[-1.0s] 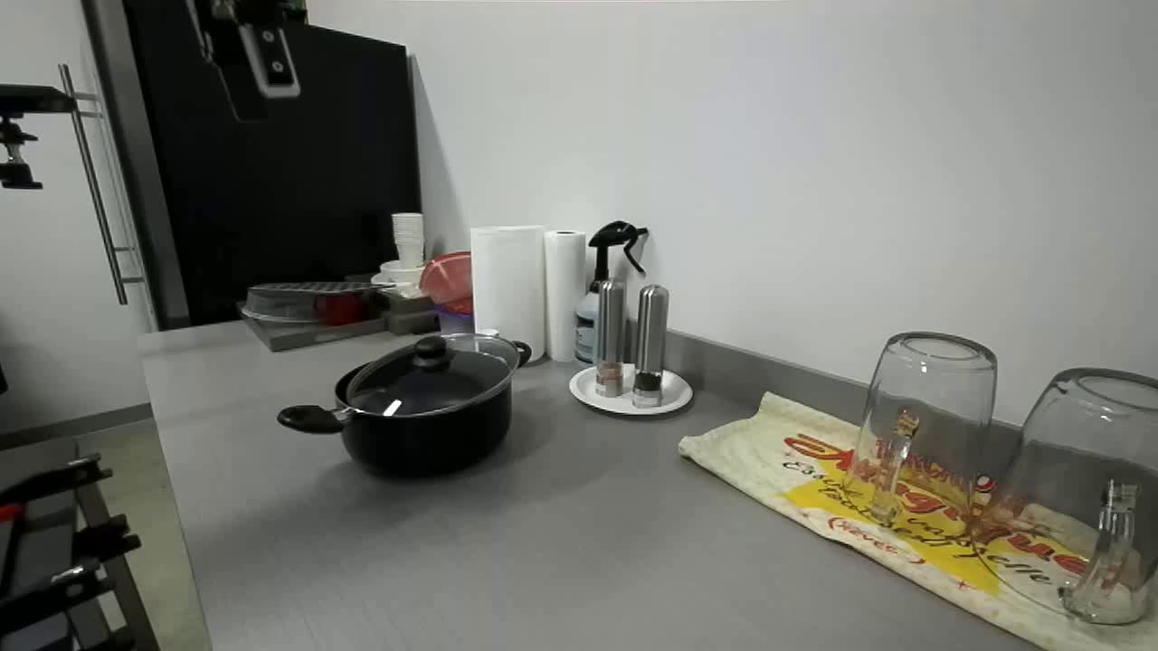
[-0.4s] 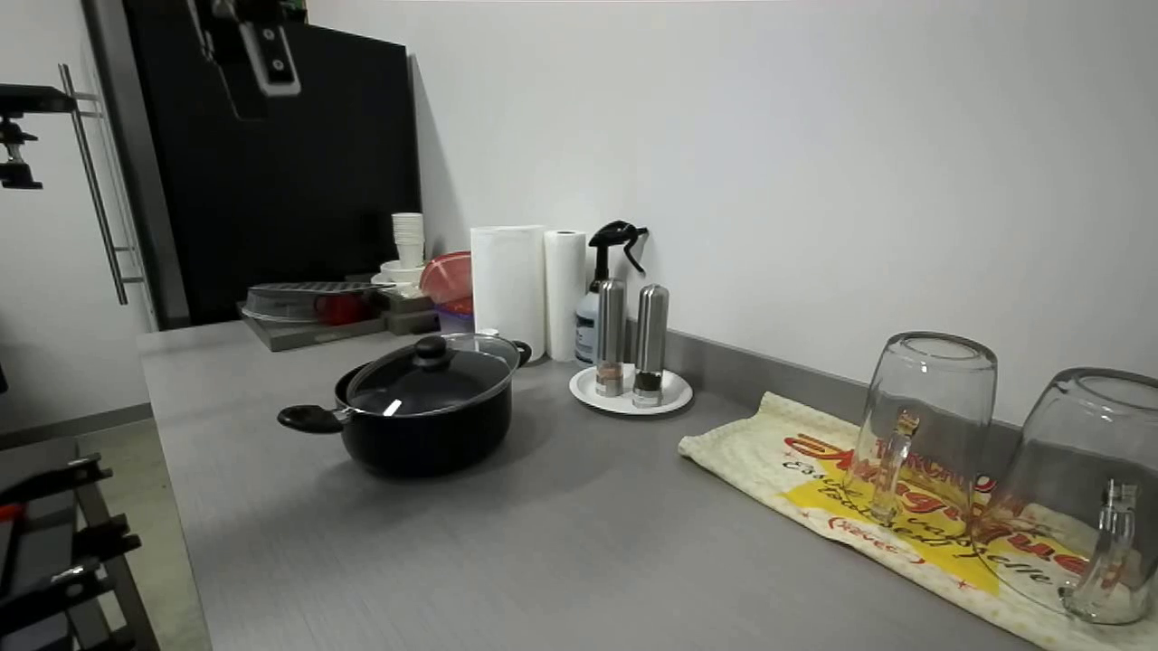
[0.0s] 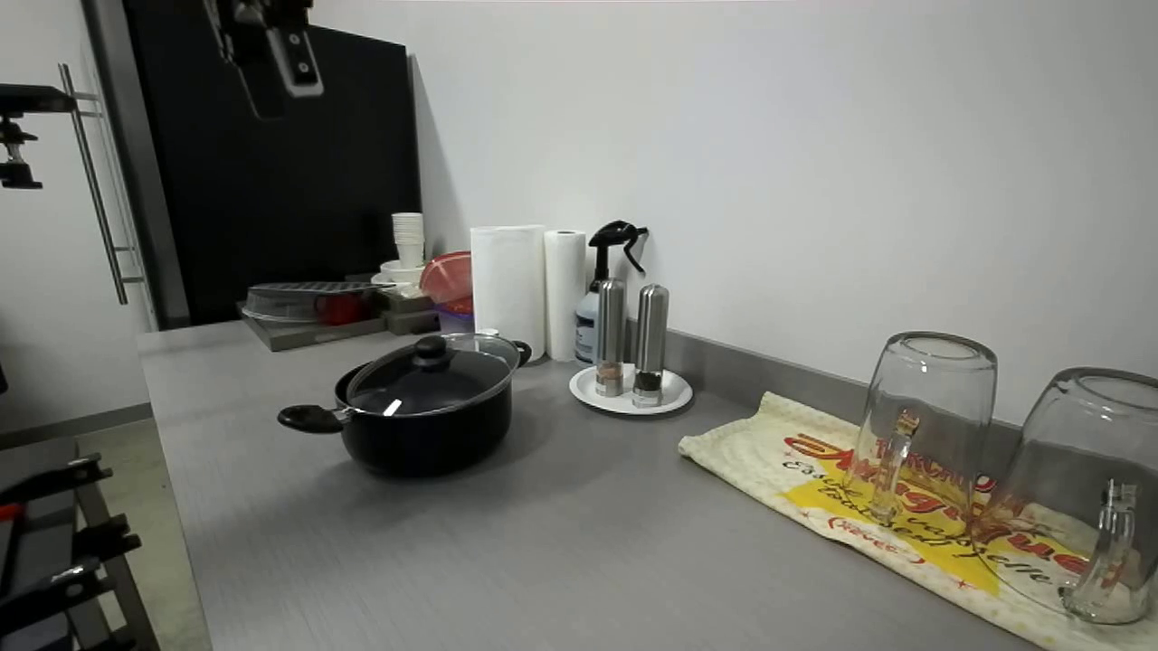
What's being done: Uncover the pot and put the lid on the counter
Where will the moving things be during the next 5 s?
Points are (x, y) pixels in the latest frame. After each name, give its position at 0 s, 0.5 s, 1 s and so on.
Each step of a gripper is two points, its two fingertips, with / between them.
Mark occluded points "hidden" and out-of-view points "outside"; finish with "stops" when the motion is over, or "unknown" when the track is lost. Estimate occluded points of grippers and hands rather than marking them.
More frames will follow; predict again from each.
gripper: (311, 92)/(280, 116) (423, 114)/(384, 125) (449, 196)/(409, 195) (442, 250)/(404, 243) (429, 297)/(391, 286) (440, 307)/(405, 299) (453, 329)/(420, 325) (454, 334)/(422, 329) (457, 342)/(425, 337) (459, 352)/(430, 347) (454, 352)/(437, 349)

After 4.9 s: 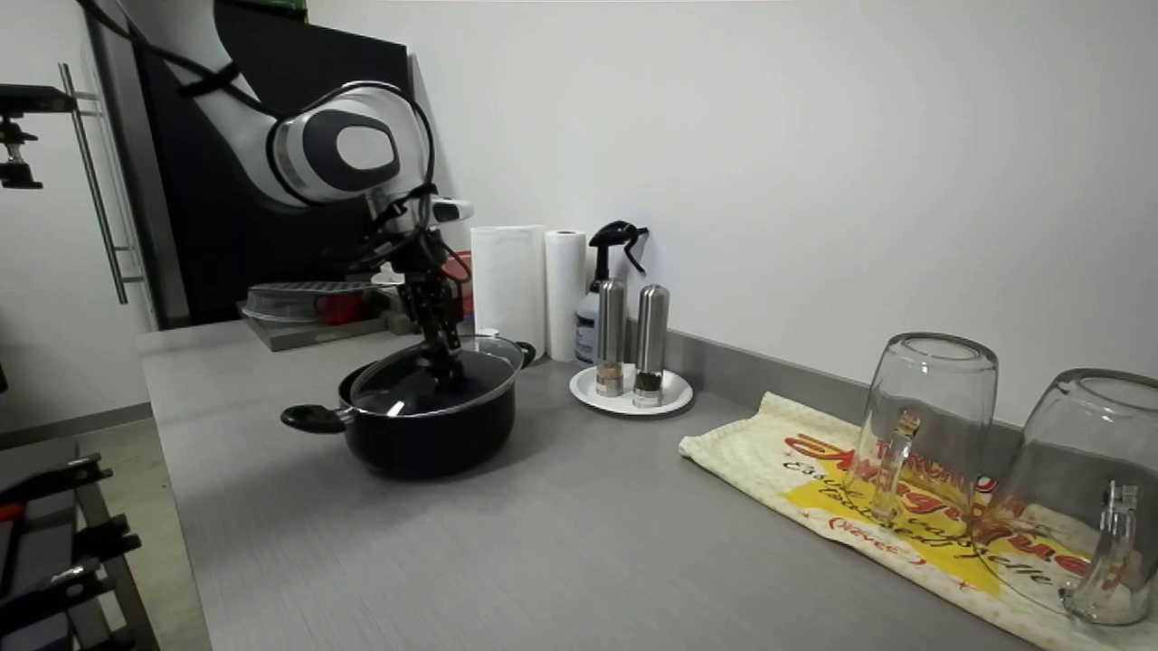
glass lid with black knob: (436, 374) (437, 373) (449, 351) (411, 316) (368, 303) (322, 302) (293, 321) (276, 352) (266, 370) (265, 380) (266, 388)
gripper: (454, 352)/(437, 349) (454, 352)/(438, 349) (465, 326)/(448, 325) (436, 289)/(418, 289) (382, 270)/(363, 271) (337, 271)/(315, 272) (312, 296)/(290, 298) (299, 330)/(277, 332) (284, 347)/(262, 349) (286, 356)/(265, 358) (287, 364)/(266, 367)

